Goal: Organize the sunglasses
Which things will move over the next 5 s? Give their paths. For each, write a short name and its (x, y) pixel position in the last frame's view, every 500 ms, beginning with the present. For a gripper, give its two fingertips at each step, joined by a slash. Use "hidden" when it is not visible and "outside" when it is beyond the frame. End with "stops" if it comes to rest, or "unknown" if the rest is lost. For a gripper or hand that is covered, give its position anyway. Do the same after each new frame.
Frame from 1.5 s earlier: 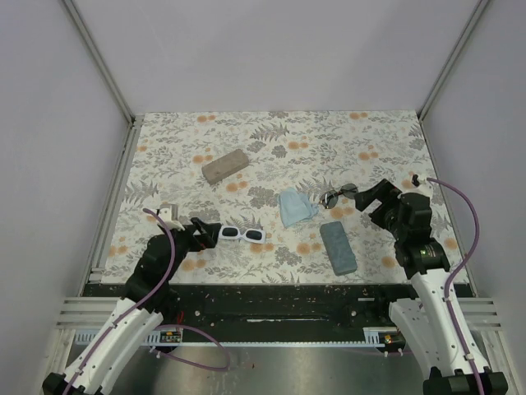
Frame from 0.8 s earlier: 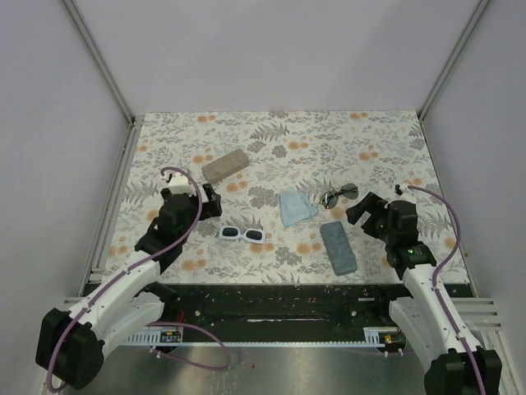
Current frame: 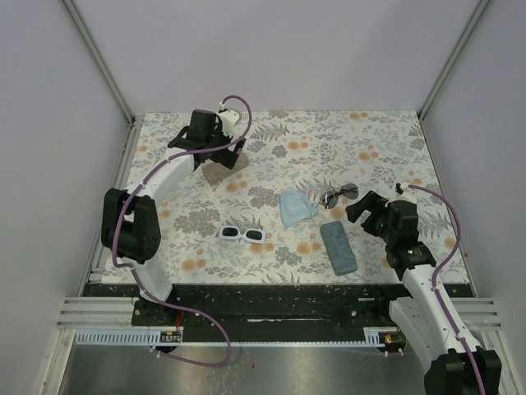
tan glasses case with green lining: (225, 166) (225, 166) (225, 166) (225, 166) (229, 166) (241, 163) (259, 167) (273, 169) (279, 169) (282, 170) (284, 167)
robot's left gripper: (213, 147)/(236, 160) (218, 161)/(238, 173) (219, 158)/(238, 169) (217, 157)/(237, 167) (218, 160)/(236, 170) (223, 162)/(238, 168) (254, 166)/(266, 164) (272, 163)/(273, 157) (281, 165)/(278, 161) (282, 166)/(281, 163) (285, 168)/(283, 164)
robot's right gripper: (347, 208)/(368, 218) (347, 208)/(368, 218) (347, 208)/(368, 218) (346, 209)/(367, 219) (346, 209)/(367, 219) (346, 209)/(367, 219) (324, 199)/(342, 207) (291, 186)/(304, 185) (280, 184)/(289, 181) (279, 183)/(286, 181) (277, 182)/(284, 180)

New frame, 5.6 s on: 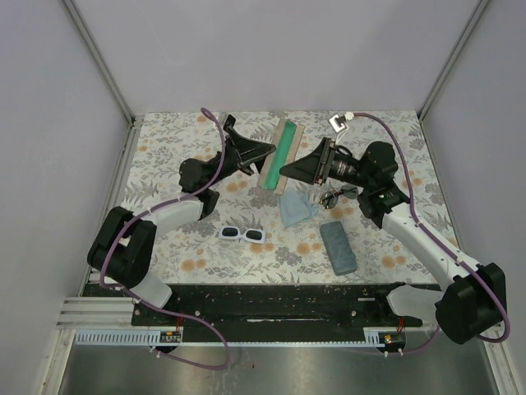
tan glasses case with green lining: (281, 156) (278, 124) (262, 113) (258, 142) (259, 168) (260, 187) (255, 189) (249, 188) stops
robot's left gripper: (285, 154)/(277, 146) (281, 119)/(264, 108) (257, 111)/(242, 100) (248, 138)/(242, 131) (253, 171)/(252, 160) (250, 181)/(256, 172) (245, 188)/(255, 176) (224, 178)/(239, 167) (204, 188)/(227, 183) (202, 215)/(224, 209) (203, 223)/(225, 217)
robot's right gripper: (279, 170)/(282, 169) (286, 142)/(278, 139) (297, 137)/(291, 134) (298, 148)/(312, 151) (305, 193)/(324, 197) (307, 204)/(327, 208) (307, 205)/(326, 209) (307, 209)/(326, 214) (308, 206)/(315, 207) (307, 208)/(312, 209) (308, 213)/(310, 214)

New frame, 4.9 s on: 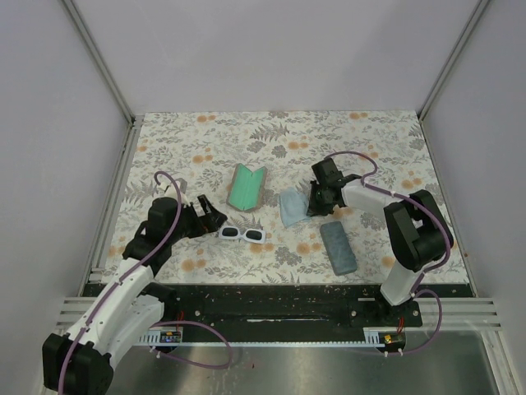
light blue cleaning cloth: (295, 207) (294, 207) (277, 211) (297, 220) (307, 238) (310, 247) (310, 247) (310, 247) (310, 247) (310, 246) (311, 242)
blue-grey glasses case: (338, 248) (338, 248) (338, 248) (338, 248) (338, 248) (339, 247) (348, 243) (361, 235) stops
robot's left gripper: (203, 222)/(225, 216) (204, 223)/(226, 217) (219, 224)/(241, 221) (233, 223)/(255, 223) (251, 232)/(273, 236) (266, 230)/(286, 235) (281, 222)/(300, 228) (283, 227)/(296, 233) (289, 226)/(300, 231) (299, 229)/(300, 229) (295, 232)/(295, 232)
robot's right gripper: (308, 213)/(311, 214) (302, 211)/(302, 211) (270, 195)/(270, 195) (299, 208)/(299, 208) (308, 249)/(322, 252) (325, 262)/(329, 263) (341, 253)/(343, 254) (333, 227)/(340, 231) (323, 239)/(329, 241) (319, 236)/(319, 236) (324, 226)/(324, 226)

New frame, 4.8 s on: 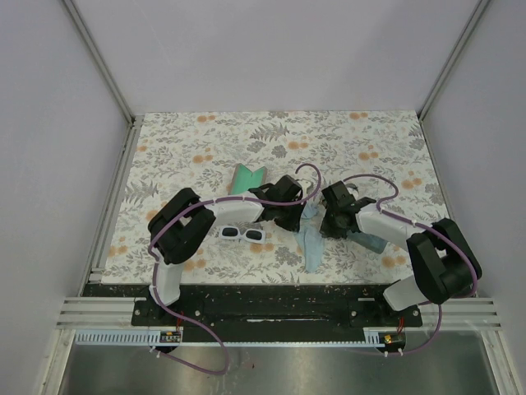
light blue cleaning cloth: (310, 245) (314, 237) (311, 234) (303, 236) (294, 238) stops
robot's left gripper: (298, 230)/(298, 230) (294, 231)/(294, 231) (283, 237)/(283, 237) (276, 243)/(276, 243) (271, 235)/(272, 235) (270, 235)/(271, 235) (270, 235)/(272, 236) (271, 220)/(280, 224) (274, 217)/(287, 229) (274, 213)/(278, 229) (277, 220)/(276, 235)
robot's right gripper: (324, 235)/(324, 235) (320, 212)/(320, 212) (307, 208)/(314, 208) (312, 228)/(323, 229) (308, 241)/(316, 240) (303, 244)/(311, 242) (305, 244)/(305, 244) (301, 245)/(301, 245) (299, 248)/(307, 246) (306, 241)/(315, 242) (310, 233)/(318, 239)

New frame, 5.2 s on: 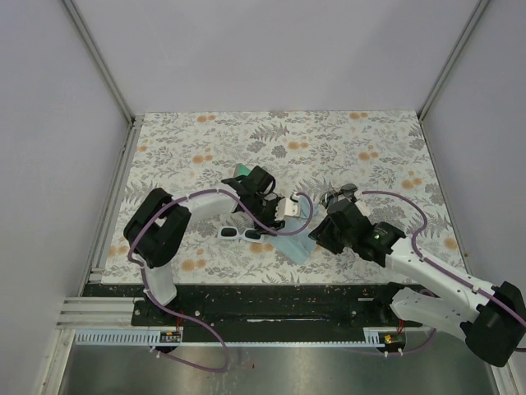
light blue cleaning cloth: (292, 239) (293, 239) (293, 239) (293, 238) (291, 237) (290, 237) (289, 236) (288, 235) (290, 232) (289, 226) (280, 218)
robot's left gripper: (278, 223)/(277, 235) (280, 225)/(279, 233) (281, 231)/(281, 231) (280, 227)/(280, 227) (279, 225)/(279, 225) (277, 223)/(277, 223) (274, 225)/(274, 225) (276, 224)/(276, 224) (281, 223)/(281, 223) (280, 218)/(280, 218) (271, 212)/(271, 212)
robot's right gripper: (310, 234)/(317, 240) (309, 233)/(317, 238) (311, 234)/(318, 238) (309, 238)/(317, 238) (302, 237)/(311, 235) (295, 243)/(303, 241) (297, 248)/(304, 246) (296, 249)/(300, 248) (295, 248)/(295, 248) (295, 239)/(295, 239) (283, 226)/(283, 226)

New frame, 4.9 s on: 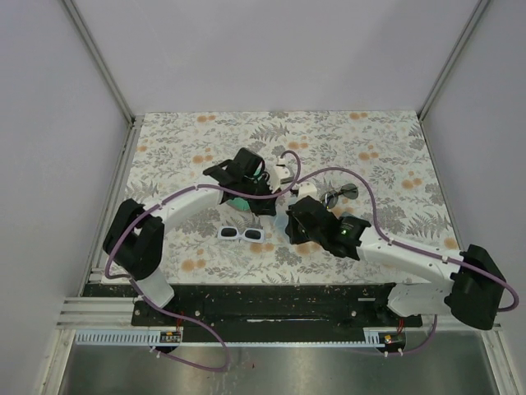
tan glasses case with green lining: (247, 188) (247, 188) (247, 188) (247, 188) (247, 188) (246, 188) (246, 189) (253, 191) (259, 191) stops
light blue cleaning cloth: (284, 221) (260, 203) (248, 190) (246, 186) (245, 184) (248, 185) (253, 188) (259, 192) stops
robot's left gripper: (275, 213)/(275, 213) (253, 197)/(253, 197) (246, 176)/(246, 176) (238, 171)/(238, 171) (243, 172)/(243, 172) (244, 169)/(244, 169) (252, 176)/(252, 176) (265, 179)/(265, 179) (265, 173)/(269, 181) (265, 148)/(273, 158) (243, 166)/(262, 166)
robot's right gripper: (287, 230)/(287, 230) (262, 215)/(262, 215) (247, 207)/(247, 207) (238, 201)/(238, 201) (245, 193)/(245, 193) (243, 198)/(243, 198) (248, 203)/(248, 203) (264, 205)/(264, 205) (269, 206)/(270, 206) (275, 208)/(278, 208) (289, 204)/(291, 205)

